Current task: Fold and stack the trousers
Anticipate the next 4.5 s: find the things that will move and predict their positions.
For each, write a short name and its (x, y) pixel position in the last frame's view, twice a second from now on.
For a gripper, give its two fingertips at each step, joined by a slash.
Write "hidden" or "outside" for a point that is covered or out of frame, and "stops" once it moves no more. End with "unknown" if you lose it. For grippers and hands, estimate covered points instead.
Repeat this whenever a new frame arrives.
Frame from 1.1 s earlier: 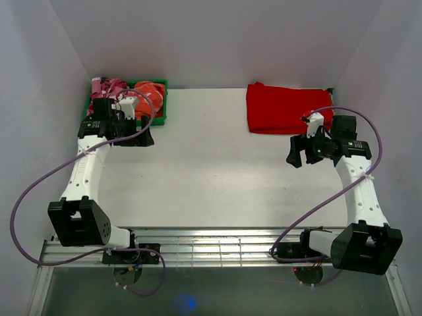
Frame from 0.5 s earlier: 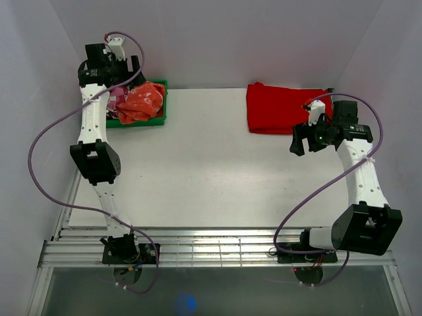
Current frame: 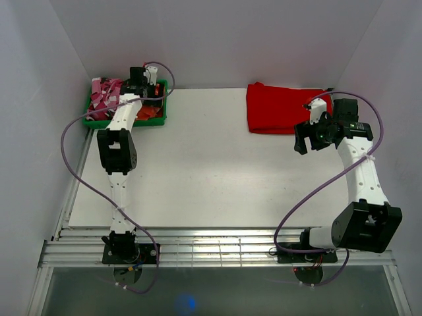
orange-and-white patterned trousers: (141, 103) (146, 99) (161, 83) (199, 101) (204, 173) (196, 169) (196, 170) (201, 167) (212, 161) (220, 157)
robot's left gripper: (142, 101)/(160, 104) (146, 99)/(146, 99) (156, 60)/(156, 60) (183, 118)/(184, 119) (187, 158)/(188, 155) (148, 129)/(160, 129) (176, 163)/(183, 179) (170, 169)/(170, 169) (147, 189)/(147, 189) (145, 168)/(150, 176)
robot's right gripper: (295, 148)/(314, 141) (295, 149)/(314, 142) (291, 135)/(309, 128) (286, 145)/(303, 137) (274, 168)/(285, 159) (239, 157)/(248, 142) (216, 152)/(218, 145) (216, 136)/(217, 136) (233, 101)/(234, 100) (253, 130)/(254, 130)

